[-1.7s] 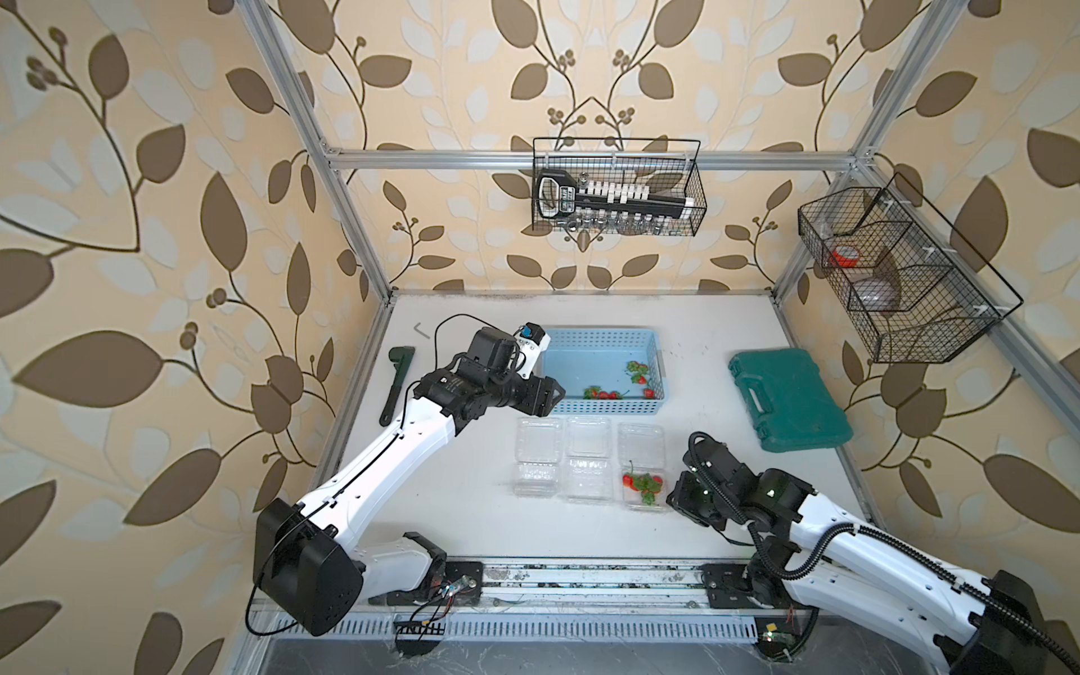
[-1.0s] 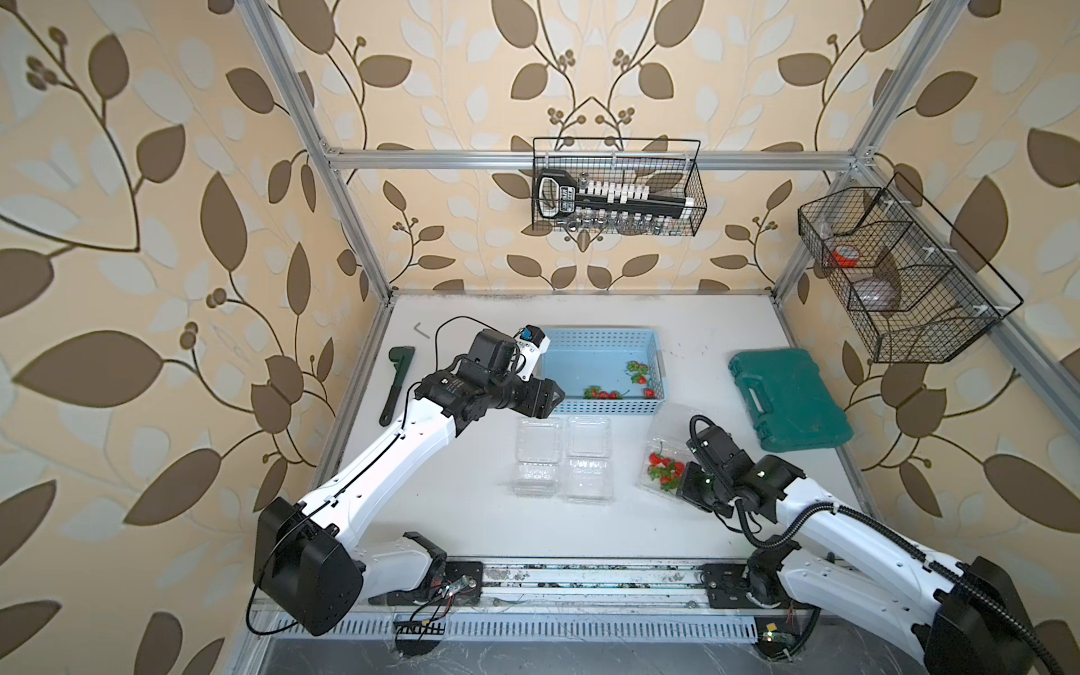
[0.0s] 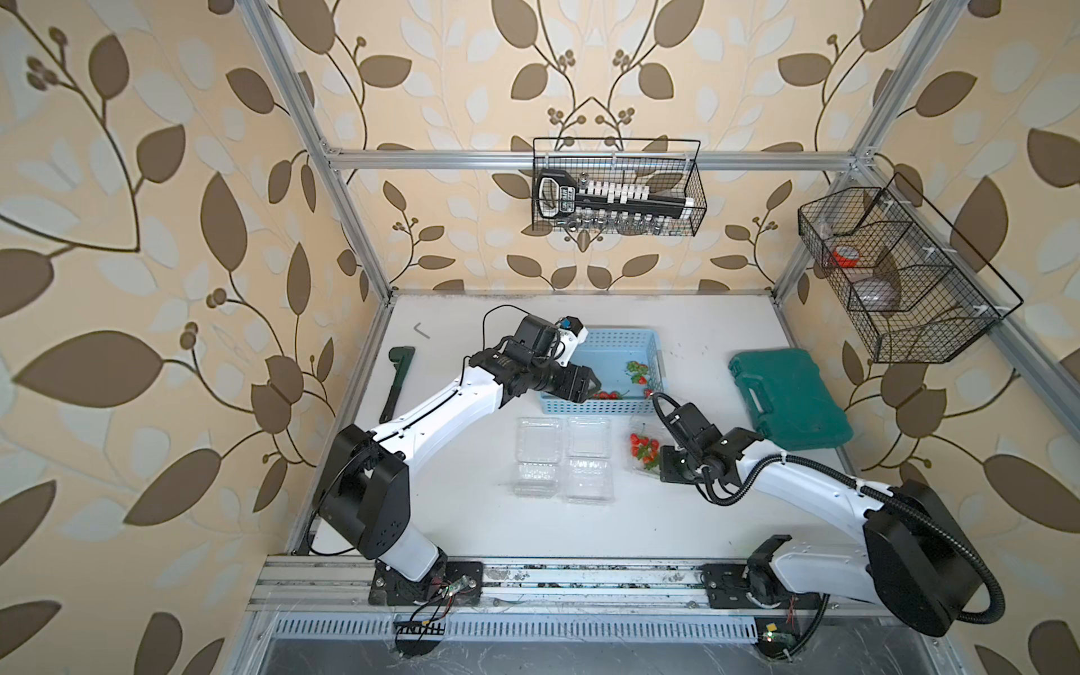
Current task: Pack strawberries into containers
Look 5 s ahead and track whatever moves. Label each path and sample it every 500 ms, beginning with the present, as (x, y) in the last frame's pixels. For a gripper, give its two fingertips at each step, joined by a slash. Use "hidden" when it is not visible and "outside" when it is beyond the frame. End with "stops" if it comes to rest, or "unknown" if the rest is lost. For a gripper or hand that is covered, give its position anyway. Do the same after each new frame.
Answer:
robot's left gripper: (575, 378)/(600, 387) (593, 379)/(618, 389) (609, 379)/(632, 390) (621, 392)/(642, 404) (635, 406)/(656, 420) (636, 441)/(656, 459) (636, 452)/(656, 470) stops
robot's right gripper: (667, 471)/(668, 471) (664, 456)/(675, 456) (672, 459)/(685, 464) (664, 471)/(675, 477) (663, 479)/(675, 485) (679, 459)/(690, 466) (669, 457)/(680, 465) (666, 469)/(678, 476) (664, 466)/(674, 473) stops

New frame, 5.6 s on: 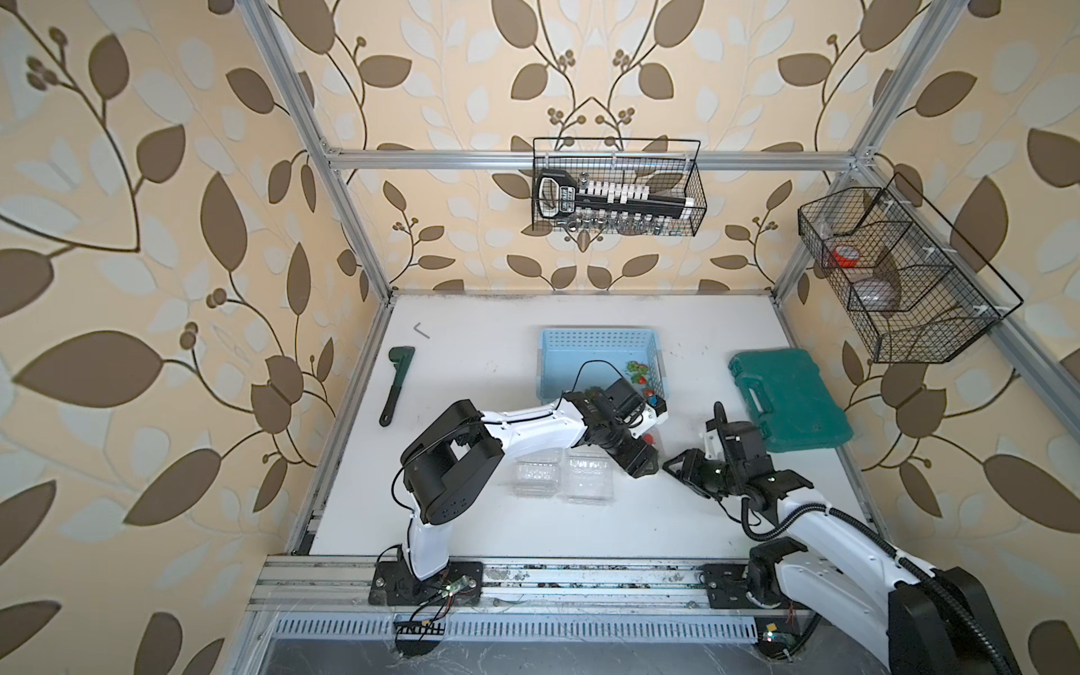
clear clamshell filled with strawberries: (641, 449) (641, 449) hidden (643, 449) (672, 440) (687, 435) stops
red strawberry: hidden hidden (604, 395) (604, 395) (604, 395) (604, 395) (604, 395) (608, 390) (615, 374) (616, 360) (606, 364)
robot's left gripper: (636, 451)/(656, 470) (629, 436)/(651, 457) (468, 341)/(500, 337) (462, 352)/(491, 346) (466, 354)/(494, 347) (483, 362)/(512, 361) stops
robot's right gripper: (664, 467)/(675, 474) (665, 457)/(677, 463) (598, 462)/(611, 460) (608, 453)/(621, 453) (664, 426)/(677, 429) (630, 359)/(644, 359) (615, 387)/(630, 383) (618, 395)/(621, 394) (618, 380)/(618, 380) (623, 372)/(623, 372) (608, 366)/(608, 366)

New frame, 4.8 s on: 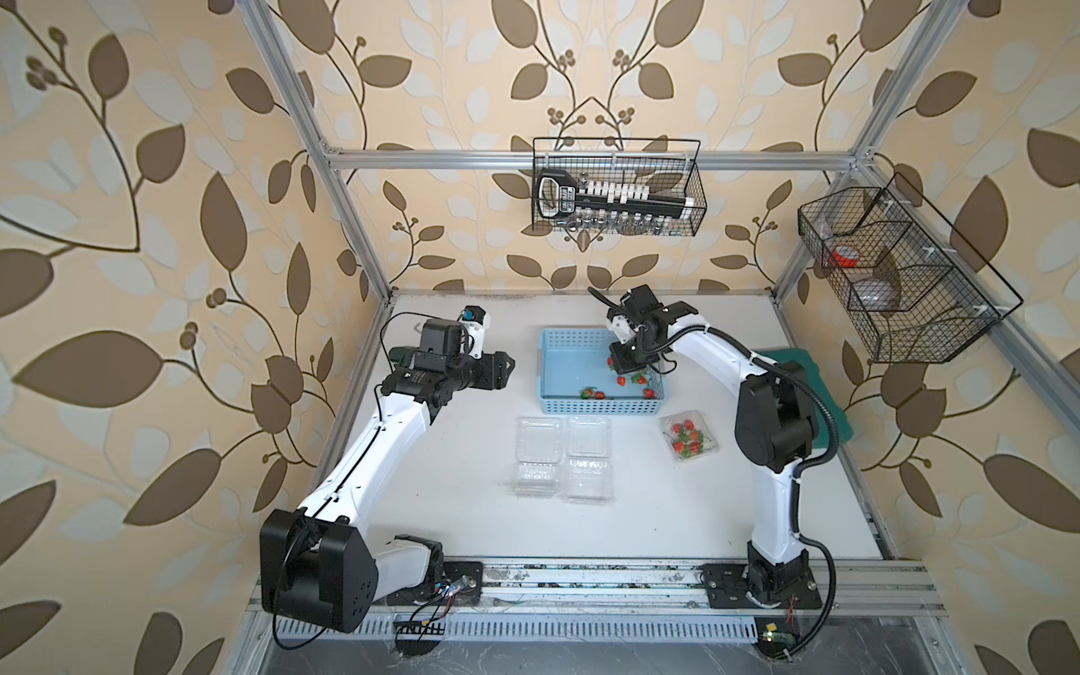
red strawberry: (621, 380) (602, 376) hidden hidden hidden hidden hidden hidden hidden (570, 486) (570, 486)
robot's right gripper: (616, 368)/(616, 368) (600, 361)/(610, 359) (596, 370)/(609, 366) (602, 381)/(615, 374) (601, 379)/(611, 373) (602, 374)/(606, 372) (602, 370)/(606, 368) (572, 485)/(576, 481) (567, 491)/(577, 483) (570, 450)/(584, 441) (602, 366)/(617, 363)

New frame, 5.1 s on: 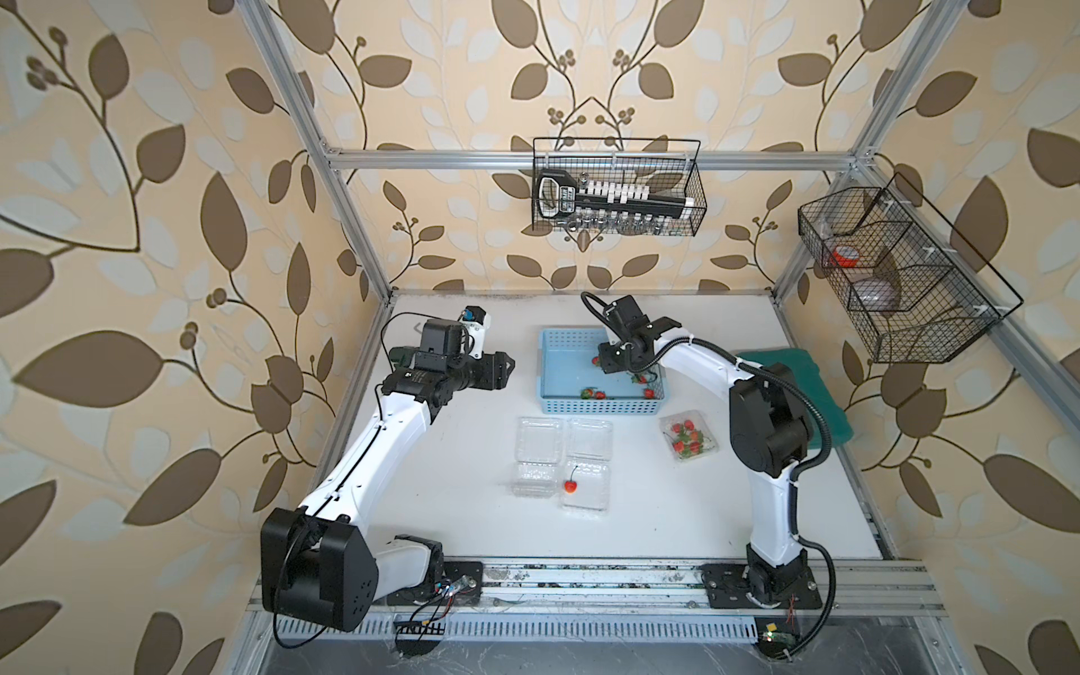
red strawberry: (597, 361) (597, 361) (592, 361) (580, 391) (580, 448) (587, 481) stops
red strawberry: (587, 393) (587, 393) (587, 393) (587, 393) (587, 393) (587, 393) (587, 393) (587, 393) hidden hidden (596, 371)
robot's right gripper: (601, 363)/(616, 361) (594, 364)/(607, 362) (599, 367)/(599, 367) (593, 365)/(593, 365) (596, 478)/(596, 478) (587, 484)/(597, 476) (612, 371)/(626, 369) (593, 387)/(607, 384) (584, 392)/(592, 390) (589, 382)/(594, 381) (592, 364)/(597, 363)

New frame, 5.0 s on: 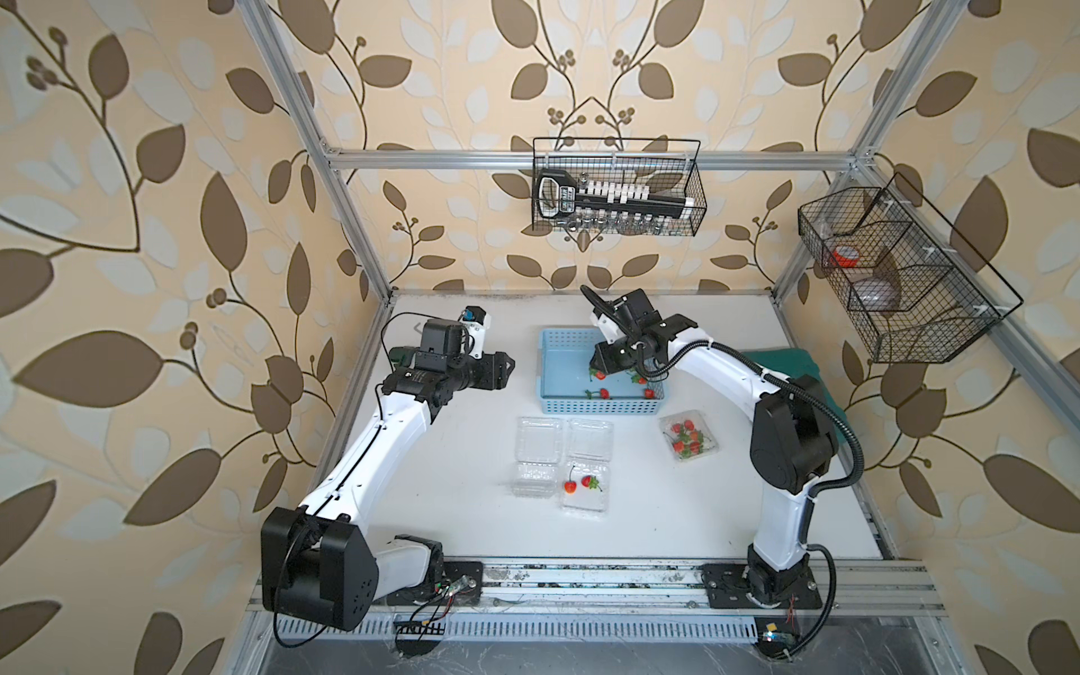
red strawberry: (596, 371) (587, 368) (580, 364) (577, 354) (577, 354) (577, 354) (577, 354) hidden hidden hidden hidden
red strawberry: (601, 375) (596, 375) (592, 375) (592, 375) (592, 376) hidden (582, 498) stops
robot's right gripper: (592, 364)/(597, 363) (586, 363)/(591, 361) (585, 364)/(593, 363) (591, 361)/(591, 361) (595, 355)/(595, 355) (582, 448)/(582, 448) (576, 484)/(588, 475) (577, 395)/(591, 389) (578, 363)/(592, 360) (572, 358)/(586, 355) (575, 355)/(582, 354)

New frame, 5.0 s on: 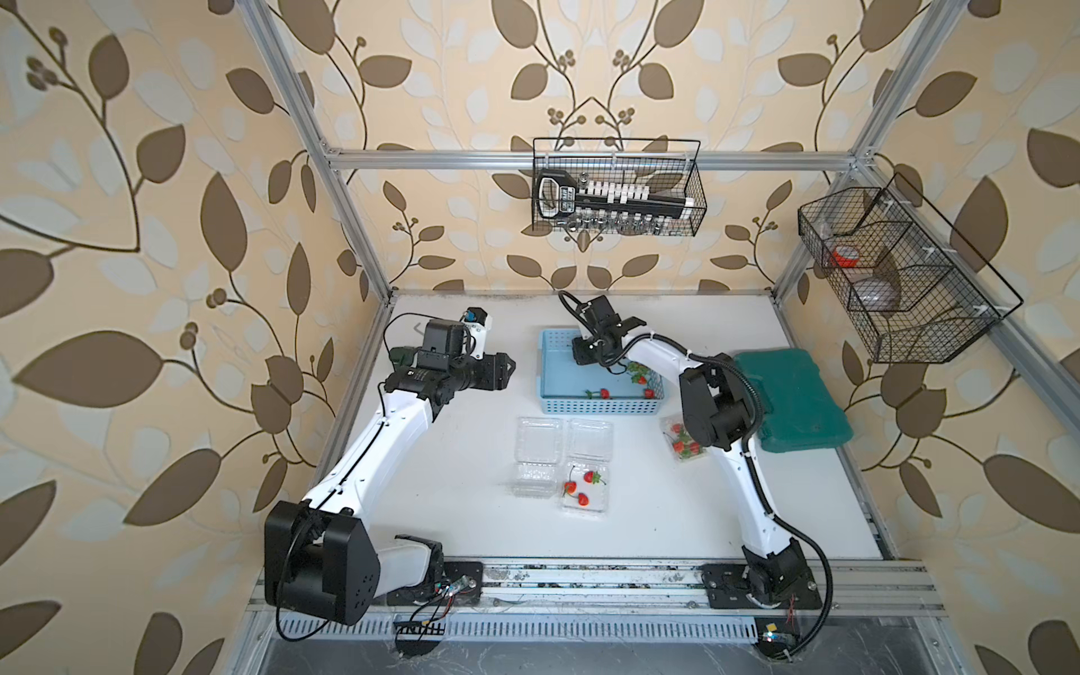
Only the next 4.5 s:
robot's right gripper: (575, 355)/(583, 354) (581, 357)/(585, 356) (576, 419)/(577, 418) (577, 402)/(590, 396) (555, 382)/(567, 377) (545, 378)/(558, 372) (545, 371)/(551, 368) (561, 362)/(566, 360) (563, 439)/(568, 435) (583, 495)/(592, 488)

